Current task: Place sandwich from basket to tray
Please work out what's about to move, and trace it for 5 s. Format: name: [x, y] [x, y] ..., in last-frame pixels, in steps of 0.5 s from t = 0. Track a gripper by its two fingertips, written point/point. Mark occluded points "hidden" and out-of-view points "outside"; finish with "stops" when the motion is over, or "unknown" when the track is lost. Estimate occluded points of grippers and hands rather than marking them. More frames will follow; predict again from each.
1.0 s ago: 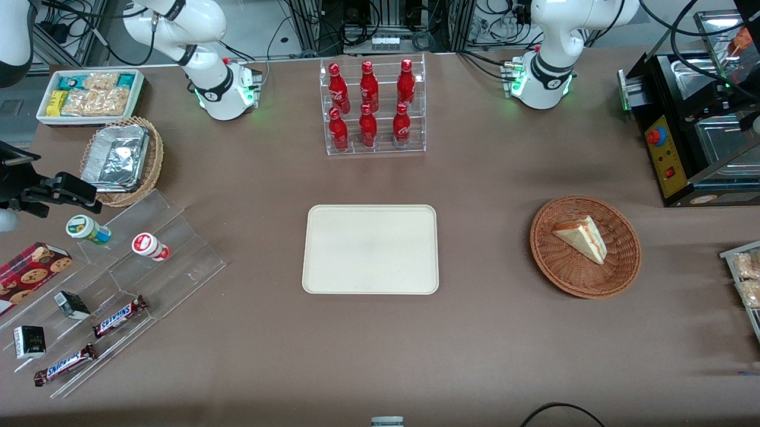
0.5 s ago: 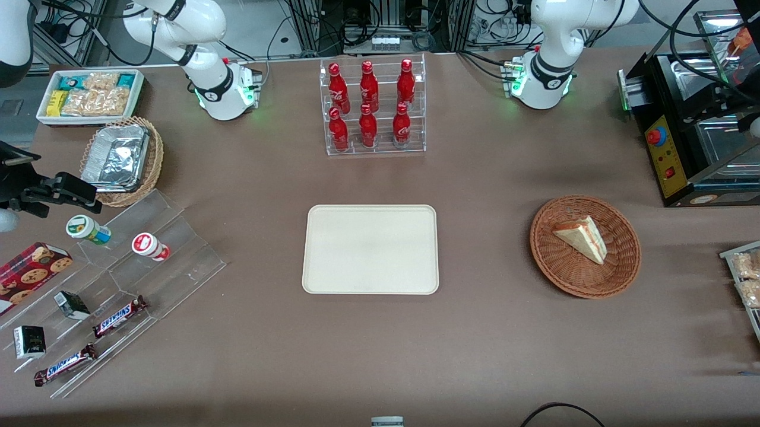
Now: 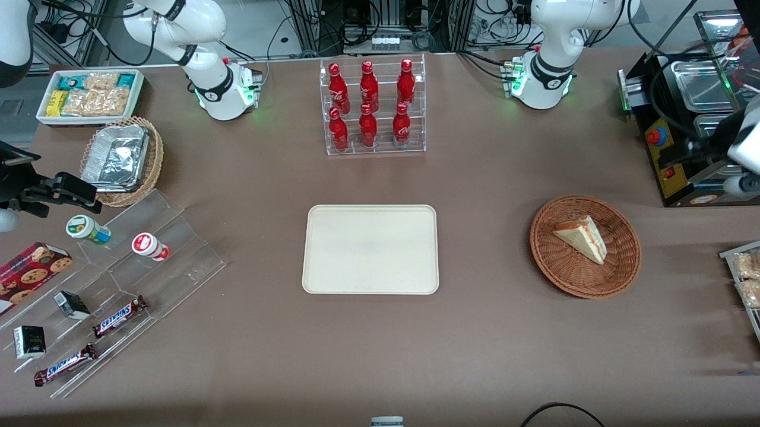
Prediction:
gripper: [662, 164]/[710, 157] [644, 203]/[681, 186] [622, 228]/[645, 204] [609, 242]/[624, 215] [598, 247]/[611, 219] [587, 244]/[600, 216] [584, 241]/[596, 213] [576, 240]/[589, 213] [573, 240]/[586, 213] [576, 233]/[581, 223] [588, 226]/[593, 219]

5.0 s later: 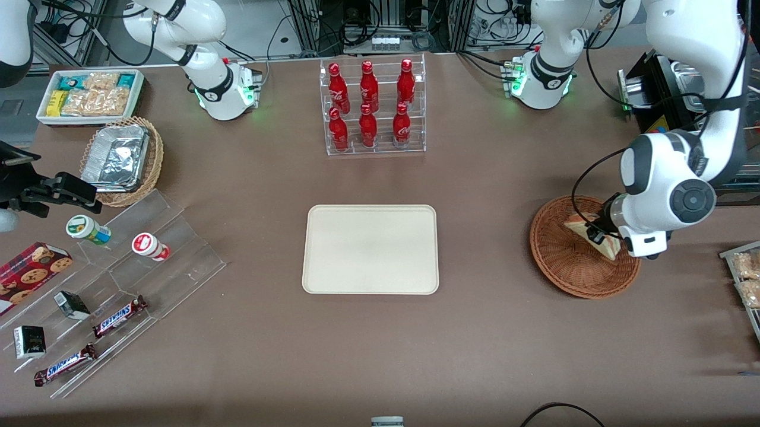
triangular sandwich: [595, 234] [578, 237] [526, 243] [442, 244] [412, 245] stops
gripper: [589, 226]/[593, 219] [582, 223]/[588, 216] [519, 218]/[527, 213] [433, 222]/[442, 220] [409, 228]/[417, 226] [409, 227]/[418, 226] [409, 227]/[417, 225] [405, 225]/[415, 223] [391, 229]/[421, 222] [427, 227]/[462, 212] [512, 199]/[553, 182]

